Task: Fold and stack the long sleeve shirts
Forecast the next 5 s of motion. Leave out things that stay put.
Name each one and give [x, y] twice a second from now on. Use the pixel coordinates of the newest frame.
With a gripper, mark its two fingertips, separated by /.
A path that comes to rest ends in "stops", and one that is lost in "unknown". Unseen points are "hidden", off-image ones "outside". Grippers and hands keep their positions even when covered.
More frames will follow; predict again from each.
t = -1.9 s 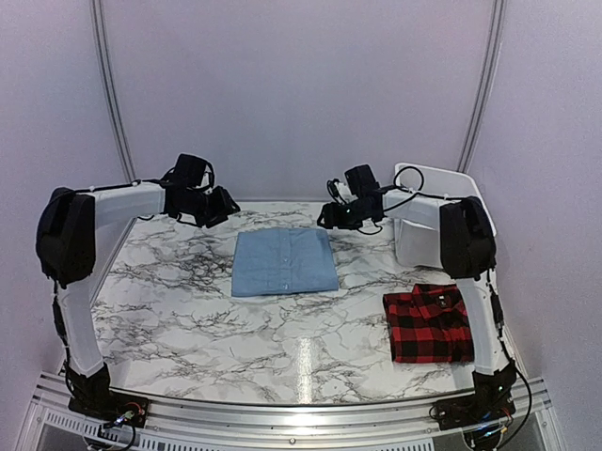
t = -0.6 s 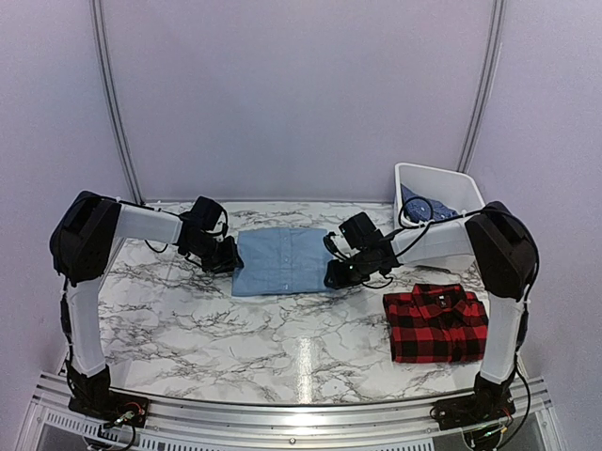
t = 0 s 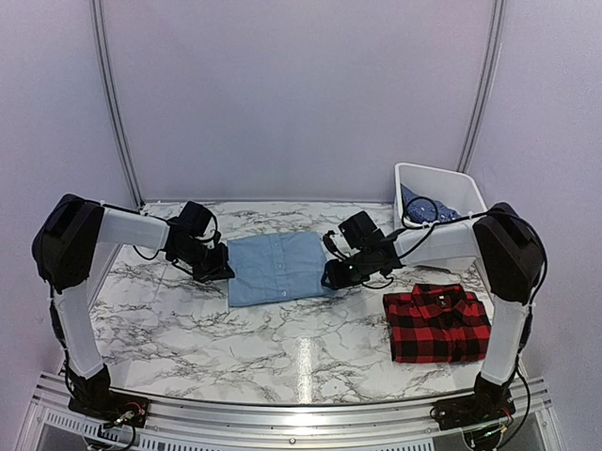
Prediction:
light blue shirt: [278, 269] [250, 273] [236, 272] [223, 257] [237, 248] [274, 262] [282, 268] [283, 267] [285, 267] [283, 287] [283, 288]
robot's left gripper: [232, 275]/[232, 275] [194, 273]/[194, 273] [191, 264]/[191, 264] [190, 241]/[190, 241] [224, 189]/[224, 189] [305, 244]/[322, 239] [232, 241]/[252, 234] [226, 292]/[244, 284] [246, 285]/[249, 284] [231, 297]/[236, 295] [212, 281]/[228, 276]
robot's right gripper: [322, 283]/[333, 281] [297, 295]/[307, 293] [282, 279]/[287, 278] [277, 278]/[280, 278] [255, 282]/[268, 281] [324, 247]/[344, 248] [318, 270]/[337, 268] [326, 284]/[344, 281] [331, 286]/[337, 285] [330, 306]/[332, 306] [325, 274]/[339, 271]

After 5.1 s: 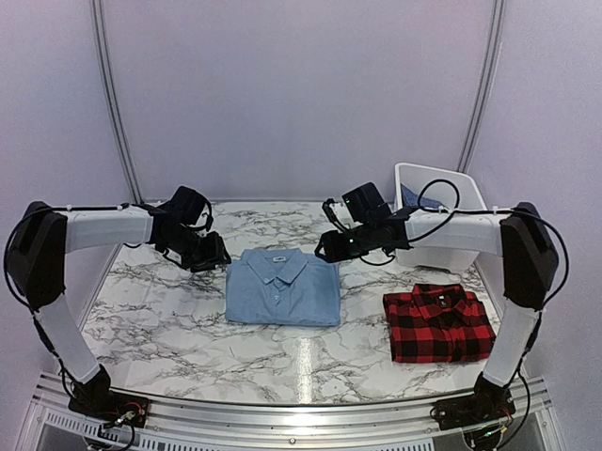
light blue shirt: [283, 288] [283, 288] [283, 288] [283, 288] [286, 285] [288, 283] [292, 283] [296, 283] [296, 283] [289, 282] [269, 279]
robot's left gripper: [216, 267]/[230, 262] [225, 269]/[236, 265] [230, 268]/[237, 266] [238, 261]/[238, 261] [244, 252]/[244, 252] [248, 258]/[249, 257] [249, 249]/[253, 248] [237, 250]/[248, 246] [233, 272]/[248, 267] [243, 280]/[256, 276] [255, 282]/[255, 282]
robot's right gripper: [316, 254]/[329, 252] [320, 259]/[332, 257] [324, 267]/[332, 265] [328, 264]/[328, 264] [336, 251]/[336, 251] [343, 264]/[343, 264] [347, 267]/[347, 267] [352, 267]/[361, 266] [339, 304]/[343, 303] [343, 307]/[347, 306] [347, 291]/[360, 289]

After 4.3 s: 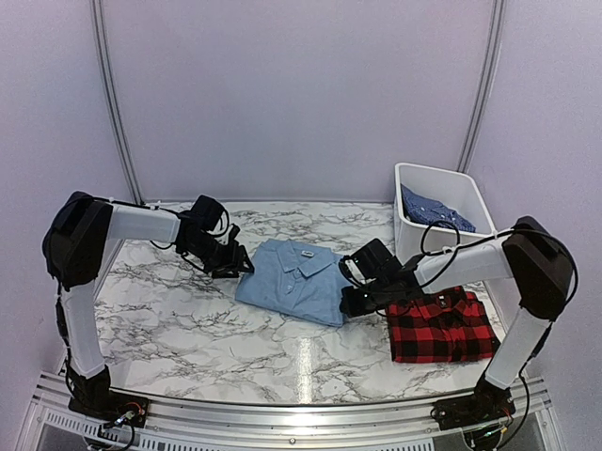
light blue shirt: [296, 283] [277, 280] [258, 278] [220, 273] [203, 271] stops
red and black plaid shirt: [439, 325] [439, 325] [439, 325] [439, 325] [439, 325] [439, 325] [439, 325] [436, 325] [398, 313] [341, 293] [326, 288]
robot's left gripper: [238, 275]/[253, 271] [254, 282]/[258, 281] [227, 279]/[227, 279] [168, 272]/[168, 272] [149, 267]/[165, 266] [150, 246]/[178, 240] [185, 243]/[217, 236] [187, 244]/[218, 236] [186, 248]/[218, 240] stops
robot's right gripper: [341, 308]/[345, 307] [346, 297]/[354, 296] [355, 289]/[371, 287] [375, 295]/[392, 294] [383, 296]/[402, 295] [384, 310]/[404, 308] [386, 323]/[404, 320] [393, 324]/[398, 323] [351, 309]/[351, 309] [289, 286]/[289, 286] [258, 275]/[271, 273]

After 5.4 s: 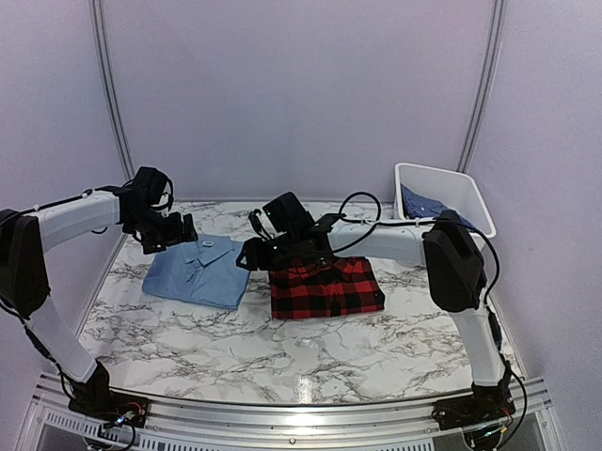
light blue shirt: [202, 271] [202, 271] [200, 271] [217, 267] [224, 264] [224, 264] [223, 263] [226, 255] [239, 242] [268, 240] [309, 257]
robot's left gripper: [166, 247]/[196, 238] [152, 248]/[181, 237] [142, 248]/[170, 235] [146, 257]/[174, 243] [163, 268]/[185, 254] [172, 271]/[190, 260] [188, 266]/[188, 266] [189, 244]/[189, 244] [189, 220]/[189, 220] [235, 224]/[235, 224] [286, 253]/[286, 253]
robot's right gripper: [239, 263]/[254, 264] [244, 273]/[258, 275] [240, 275]/[247, 276] [260, 266]/[260, 266] [265, 254]/[275, 254] [261, 254]/[274, 253] [259, 257]/[261, 257] [258, 246]/[258, 246] [252, 215]/[252, 215] [300, 215]/[300, 215] [361, 248]/[361, 248]

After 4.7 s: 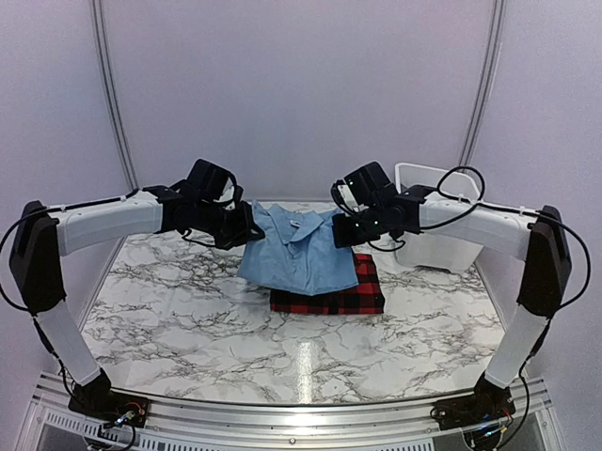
light blue shirt: [299, 251] [318, 263] [329, 273] [326, 277] [326, 277] [335, 280] [379, 296] [411, 307] [433, 313] [449, 318] [449, 318]
red and black plaid shirt: [325, 282] [325, 282] [325, 282] [325, 282] [325, 282] [333, 285] [376, 300] [408, 310] [429, 316] [445, 320] [445, 320]
robot's left gripper: [262, 235]/[262, 235] [294, 255]/[294, 255] [287, 265]/[287, 265] [263, 265]/[286, 256] [266, 262]/[295, 253] [285, 270]/[314, 262] [319, 287]/[349, 278] [370, 297]/[398, 286] [396, 305]/[421, 291] [399, 309]/[424, 295] [373, 300]/[404, 291]
robot's right gripper: [336, 235]/[336, 235] [372, 248]/[372, 248] [370, 269]/[373, 268] [356, 253]/[382, 249] [341, 234]/[368, 230] [338, 234]/[366, 230] [344, 223]/[371, 219] [361, 195]/[389, 193] [364, 202]/[392, 201] stops

